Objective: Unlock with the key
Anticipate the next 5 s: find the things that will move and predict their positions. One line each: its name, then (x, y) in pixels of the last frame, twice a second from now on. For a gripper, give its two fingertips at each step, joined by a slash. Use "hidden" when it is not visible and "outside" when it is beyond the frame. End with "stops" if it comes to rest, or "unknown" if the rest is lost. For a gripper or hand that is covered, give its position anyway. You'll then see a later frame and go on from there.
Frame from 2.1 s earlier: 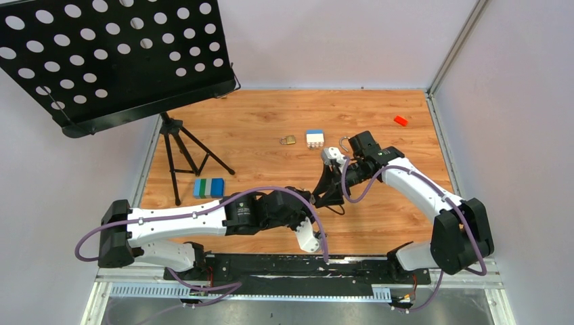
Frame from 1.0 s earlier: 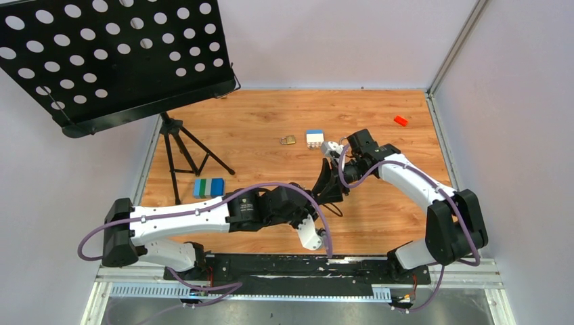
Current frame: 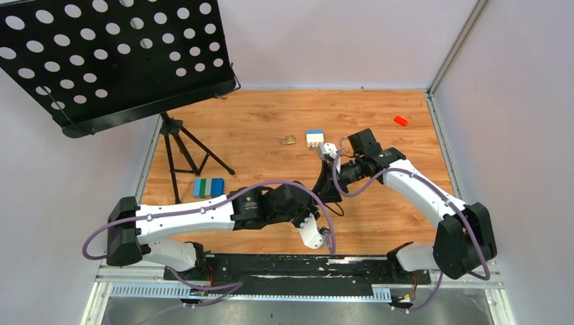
black cable padlock: (328, 205) (329, 201) (330, 195) stops
robot's left gripper: (311, 196)/(311, 196) (311, 191)/(302, 203) (285, 164)/(286, 186) (306, 179)/(308, 185) (313, 182)/(314, 183) (315, 183)/(316, 184) (314, 184)/(315, 184) (315, 184)/(315, 184) (316, 185)/(316, 185) (314, 186)/(314, 186) (311, 188)/(311, 188)
robot's right gripper: (313, 201)/(311, 193) (314, 199)/(313, 189) (317, 195)/(316, 185) (315, 194)/(315, 184) (316, 193)/(316, 183) (316, 192)/(316, 182) (316, 191)/(316, 182) (316, 192)/(316, 182) (317, 193)/(318, 183) (316, 194)/(317, 185) (313, 196)/(313, 187)

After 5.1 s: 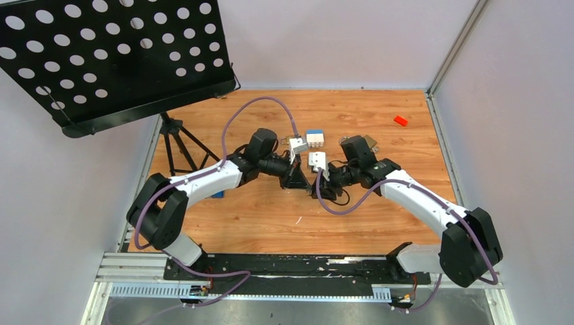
robot's left gripper: (311, 188)/(311, 188) (306, 193)/(306, 193) (305, 185)/(305, 194) (305, 180)/(309, 185) (309, 187)/(310, 187) (311, 187)/(311, 187) (314, 188)/(314, 188) (317, 191)/(317, 191) (319, 192)/(319, 192) (322, 198)/(322, 198) (324, 197)/(324, 197)
robot's right gripper: (312, 196)/(312, 187) (308, 200)/(308, 191) (310, 199)/(309, 191) (312, 194)/(312, 185) (313, 194)/(313, 185) (313, 193)/(314, 184) (316, 194)/(317, 185) (318, 197)/(319, 188) (320, 198)/(321, 189) (323, 204)/(323, 195) (326, 203)/(326, 194)

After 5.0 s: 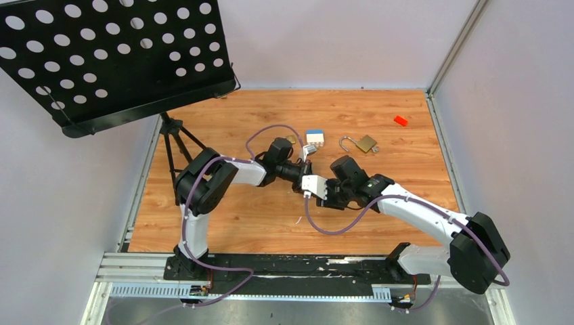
black cable padlock: (342, 198) (339, 198) (332, 198) (319, 199) (310, 203) (319, 206) (320, 201) (322, 198) (325, 197) (327, 195) (329, 193)
small silver keys: hidden hidden hidden (300, 189) (298, 185) (306, 189) (306, 183) (306, 182) (307, 182) (309, 181) (311, 180)
robot's left gripper: (324, 197)/(324, 197) (319, 194)/(319, 194) (310, 196)/(310, 196) (301, 187)/(301, 187) (304, 182)/(304, 182) (310, 186)/(310, 186) (308, 179)/(308, 179) (309, 179)/(309, 179) (310, 178)/(310, 178) (309, 177)/(313, 179) (303, 165)/(310, 172)
robot's right gripper: (325, 203)/(326, 194) (320, 201)/(321, 192) (312, 201)/(312, 192) (307, 206)/(307, 203) (308, 201)/(307, 188) (308, 187)/(315, 169) (309, 191)/(316, 172) (309, 194)/(315, 180) (309, 192)/(312, 185) (312, 190)/(315, 181) (315, 191)/(317, 183)

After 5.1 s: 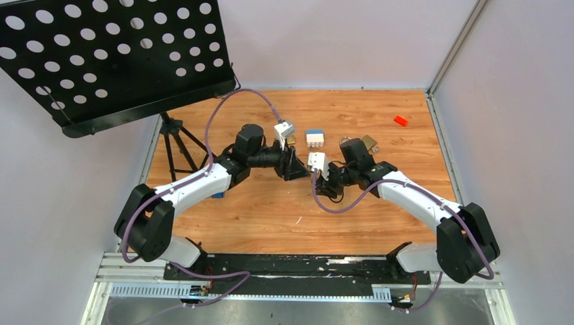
black cable padlock: (330, 192) (330, 192) hidden hidden hidden hidden hidden hidden (346, 186) stops
robot's left gripper: (304, 165)/(310, 173) (295, 159)/(302, 170) (302, 172)/(305, 184) (313, 179)/(313, 183) (322, 185)/(321, 187) (323, 187)/(322, 188) (317, 178)/(320, 182) (316, 182)/(318, 183) (320, 179)/(321, 179) (323, 183)/(324, 183) (323, 185)/(324, 185)
robot's right gripper: (316, 192)/(317, 183) (329, 193)/(327, 184) (339, 189)/(335, 180) stops

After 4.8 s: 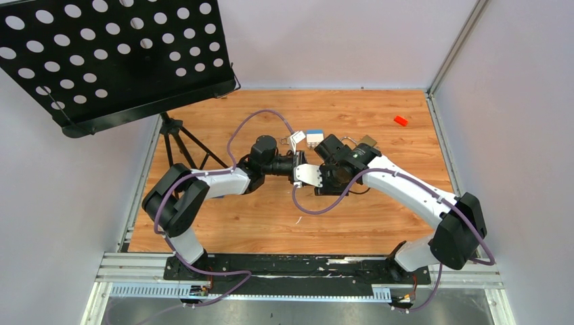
robot's left gripper: (323, 183)/(324, 184) (323, 186)/(323, 186) (323, 186)/(323, 186) (323, 187)/(323, 187) (323, 190)/(323, 190) (325, 189)/(325, 189) (328, 193)/(328, 193) (327, 193)/(327, 193) (324, 190)/(324, 190) (319, 191)/(319, 191) (312, 193)/(312, 193)
robot's right gripper: (336, 192)/(335, 182) (336, 191)/(335, 181) (335, 192)/(335, 182) (334, 193)/(334, 184) (332, 196)/(332, 187) (333, 196)/(334, 187) (335, 200)/(335, 191) (335, 200)/(334, 191) (330, 199)/(330, 189) (325, 199)/(323, 190) (319, 199)/(316, 191)

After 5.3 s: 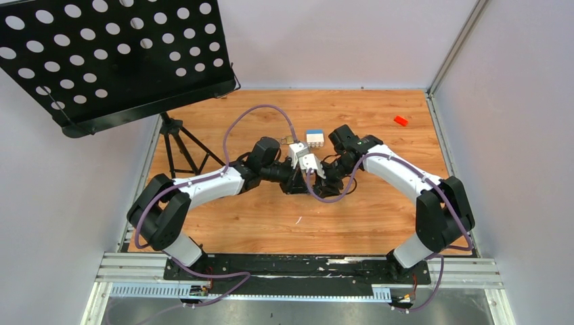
robot's left gripper: (311, 191)/(311, 192) (308, 185)/(311, 188) (309, 186)/(310, 187) (307, 189)/(307, 189) (301, 186)/(302, 187) (307, 171)/(312, 185) (311, 172)/(314, 188) (301, 175)/(305, 190) (315, 178)/(317, 185) (316, 182)/(317, 186) (315, 184)/(316, 187)

